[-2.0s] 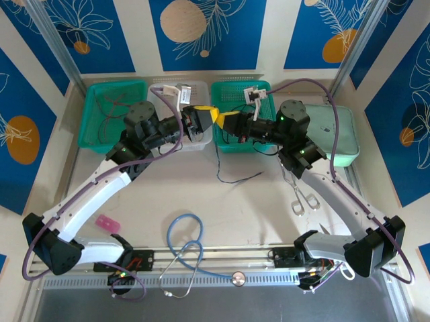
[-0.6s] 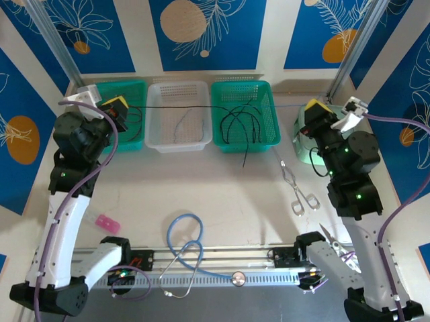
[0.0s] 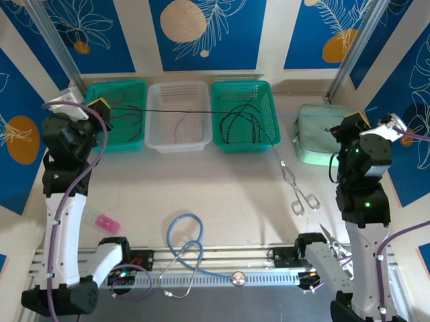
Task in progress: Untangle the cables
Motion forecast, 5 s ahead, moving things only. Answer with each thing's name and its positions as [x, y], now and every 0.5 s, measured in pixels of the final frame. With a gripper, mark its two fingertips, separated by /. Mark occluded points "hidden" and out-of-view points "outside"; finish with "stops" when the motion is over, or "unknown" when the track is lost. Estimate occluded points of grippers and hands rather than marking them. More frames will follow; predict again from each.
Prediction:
black cable: [191, 113] [182, 127] [177, 135] [175, 139] [173, 143] [202, 130] [230, 91] [236, 72] stops
thin blue cable: [309, 115] [323, 130] [334, 138] [342, 143] [350, 147] [333, 155] [332, 157] [328, 157] [324, 158] [328, 158] [323, 161]
robot's left gripper: [101, 100]/[101, 100] [86, 120]/[86, 120] [78, 139]/[78, 139] [85, 142]/[85, 142] [120, 103]/[120, 102] [180, 66]/[180, 66] [216, 19]/[216, 19] outside outside outside outside
robot's right gripper: [359, 114]/[359, 114] [384, 130]/[384, 130] [397, 139]/[397, 139] [399, 141]/[399, 141] [384, 134]/[385, 134] [375, 133]/[375, 133] [364, 134]/[364, 134] [363, 134]/[363, 134] [361, 133]/[361, 133] stops

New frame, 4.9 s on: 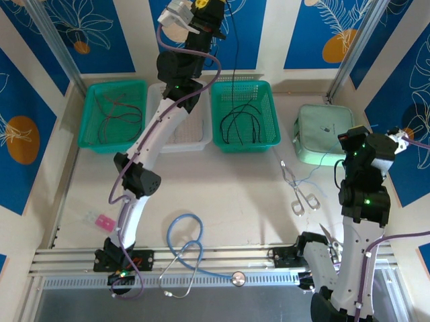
black cable: [236, 68] [239, 80] [240, 97] [240, 114] [241, 119] stops
thin blue cable: [324, 161] [322, 161] [325, 158] [328, 158] [324, 160] [320, 159] [296, 147] [270, 126] [253, 124] [237, 121] [223, 120]
robot's left gripper: outside outside [244, 62]/[244, 62] [246, 108]/[246, 108] [243, 121]/[252, 123] [235, 93]/[256, 99] [242, 102]/[257, 111] [248, 126]/[257, 140] [254, 133]/[255, 135] [248, 128]/[248, 128] [227, 116]/[227, 116]
robot's right gripper: [360, 130]/[360, 130] [360, 129]/[360, 130] [362, 131]/[362, 131] [362, 131]/[362, 131] [361, 131]/[361, 132] [357, 131]/[357, 131] [324, 108]/[324, 108] [281, 100]/[281, 100] [262, 104]/[262, 104] [271, 98]/[286, 108] [256, 143]/[264, 156]

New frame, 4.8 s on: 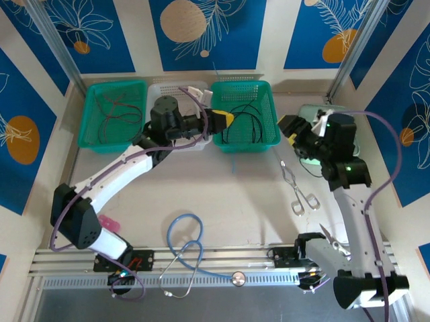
thin blue cable: [226, 119] [218, 120] [209, 121] [204, 122] [198, 120] [189, 119] [195, 124] [217, 131] [247, 133] [264, 129] [273, 127]
robot's left gripper: [233, 118]/[233, 118] [220, 119]/[220, 119] [211, 119]/[211, 120] [207, 118]/[207, 118] [203, 116]/[203, 116] [180, 110]/[180, 110] [177, 111]/[177, 111] [217, 135]/[217, 135] [249, 165]/[249, 166] [246, 183]/[246, 183] [237, 180]/[238, 180]
robot's right gripper: [280, 122]/[288, 135] [229, 149]/[238, 161] [208, 158]/[208, 158] [206, 147]/[214, 160] [203, 157]/[203, 157] [245, 139]/[245, 139] [273, 131]/[273, 131] [266, 124]/[266, 125] [241, 97]/[241, 97] [249, 79]/[250, 79] [263, 75]/[263, 75]

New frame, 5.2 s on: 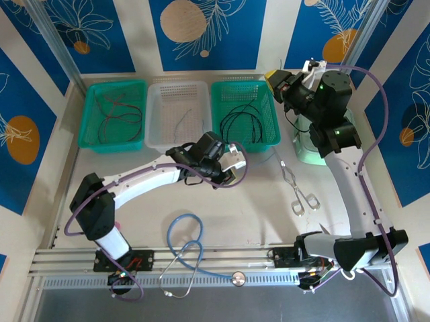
thin blue cable: [275, 126] [250, 137] [216, 96] [192, 72] [187, 92] [182, 112] [181, 124] [183, 130] stops
robot's left gripper: [234, 178]/[234, 178] [233, 145]/[233, 145] [215, 74]/[215, 74] [181, 22]/[181, 23] [175, 3]/[175, 3] [186, 75]/[186, 75] [182, 113]/[183, 114] [181, 133]/[189, 133] [163, 88]/[184, 93] [144, 140]/[167, 146] [131, 157]/[155, 161]
robot's right gripper: [268, 75]/[268, 75] [272, 91]/[275, 111] [288, 99]/[290, 119] [298, 104]/[300, 124] [296, 107]/[298, 127] [296, 110]/[298, 128] [294, 111]/[296, 129] [295, 112]/[297, 130] [287, 121]/[296, 139] [273, 155]/[296, 158] [279, 151]/[302, 153]

